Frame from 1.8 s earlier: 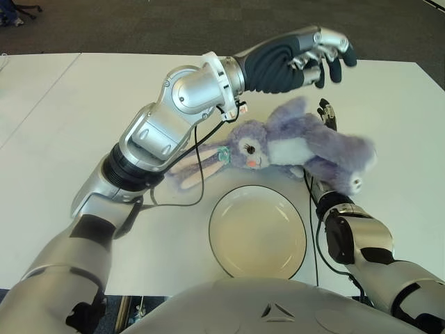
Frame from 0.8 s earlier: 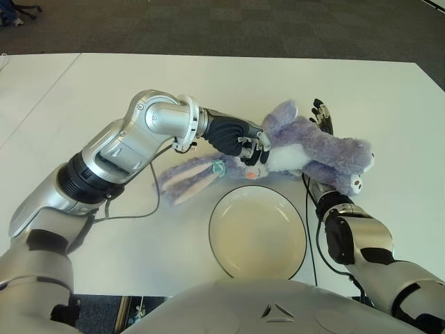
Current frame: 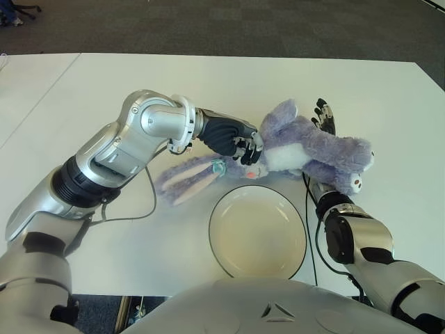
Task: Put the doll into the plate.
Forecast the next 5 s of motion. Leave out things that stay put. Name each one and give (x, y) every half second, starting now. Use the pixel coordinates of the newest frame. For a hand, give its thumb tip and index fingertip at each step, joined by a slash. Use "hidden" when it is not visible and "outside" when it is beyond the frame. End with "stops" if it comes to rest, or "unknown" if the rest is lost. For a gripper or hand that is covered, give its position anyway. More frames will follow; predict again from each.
purple plush bunny doll: (278, 154) (277, 154) (273, 155) (266, 156) (265, 157) (265, 156) (265, 155) (265, 155) (266, 154) stops
left robot hand: (246, 155)/(254, 161) (237, 140)/(246, 143) (238, 131)/(247, 123) (251, 143)/(259, 112) (257, 159)/(268, 117) (260, 157)/(271, 116) (259, 159)/(268, 117) (259, 157)/(267, 120) (259, 152)/(267, 124) (261, 150)/(269, 124) (263, 148)/(271, 124)
right robot hand: (311, 119)/(319, 99) (310, 118)/(317, 98) (304, 119)/(314, 94) (292, 123)/(306, 90) (286, 123)/(298, 90) (284, 120)/(295, 91) (284, 114)/(295, 92) (288, 110)/(297, 94) (296, 109)/(299, 95) (298, 110)/(303, 94) (301, 110)/(306, 93)

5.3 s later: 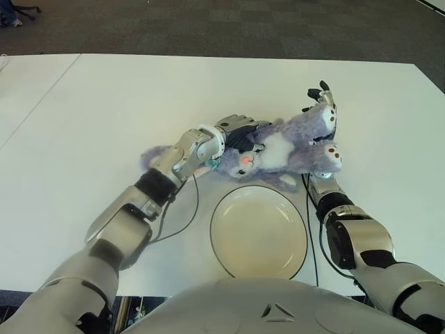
purple plush bunny doll: (266, 150) (262, 145) (254, 135) (248, 126) (245, 123) (242, 121) (237, 130) (231, 143) (231, 158) (230, 174) (234, 211)
left robot hand: (264, 147)/(272, 124) (259, 139)/(272, 119) (250, 127)/(267, 107) (245, 118)/(263, 94) (244, 112)/(264, 87) (242, 107)/(265, 79) (238, 116)/(266, 90) (235, 128)/(266, 106) (234, 142)/(264, 122) (231, 153)/(259, 136) (236, 167)/(261, 160)

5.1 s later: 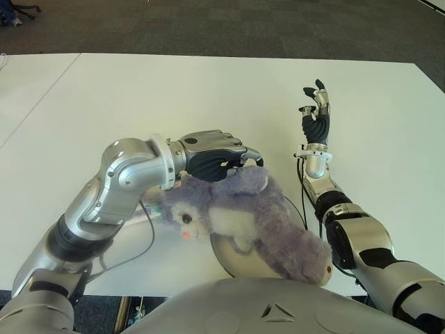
purple plush bunny doll: (235, 219) (239, 228) (242, 240) (242, 239) (240, 235) (240, 234) (239, 232) (238, 229) (236, 225) (235, 223) (235, 222)
left robot hand: (238, 170)/(261, 165) (247, 183)/(268, 181) (254, 198)/(277, 199) (253, 194)/(275, 194) (251, 168)/(271, 160) (248, 154)/(264, 127) (230, 120)/(241, 87) (203, 93)/(203, 60) (176, 66)/(165, 33) (157, 50)/(137, 20) (170, 82)/(153, 61)
right robot hand: (300, 109)/(304, 89) (299, 109)/(303, 89) (298, 110)/(302, 90) (298, 110)/(301, 90) (298, 111)/(299, 91) (297, 111)/(296, 92) (296, 111)/(294, 92) (296, 111)/(294, 92) (295, 111)/(293, 91) (295, 112)/(293, 91) (296, 113)/(297, 92)

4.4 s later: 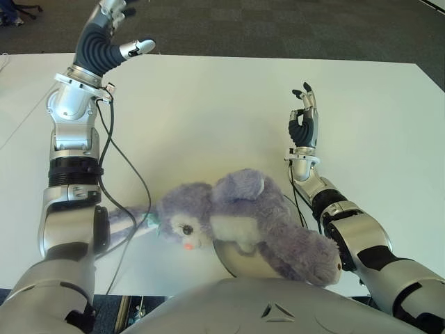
purple plush bunny doll: (235, 223) (235, 222) (235, 221) (235, 221) (235, 221) (235, 225) (245, 229) stops
cream plate with dark rim: (261, 235) (261, 235) (261, 235) (261, 235) (261, 235) (264, 235) (273, 237) stops
left robot hand: (154, 44)/(134, 12) (167, 76)/(149, 53) (180, 107)/(165, 94) (181, 106)/(165, 93) (183, 104)/(166, 93) (186, 108)/(168, 96) (196, 112)/(175, 97) stops
right robot hand: (295, 111)/(293, 91) (296, 113)/(297, 92) (297, 115)/(300, 93) (301, 115)/(304, 95) (305, 116)/(308, 98) (307, 117)/(315, 99) (302, 117)/(318, 104) stops

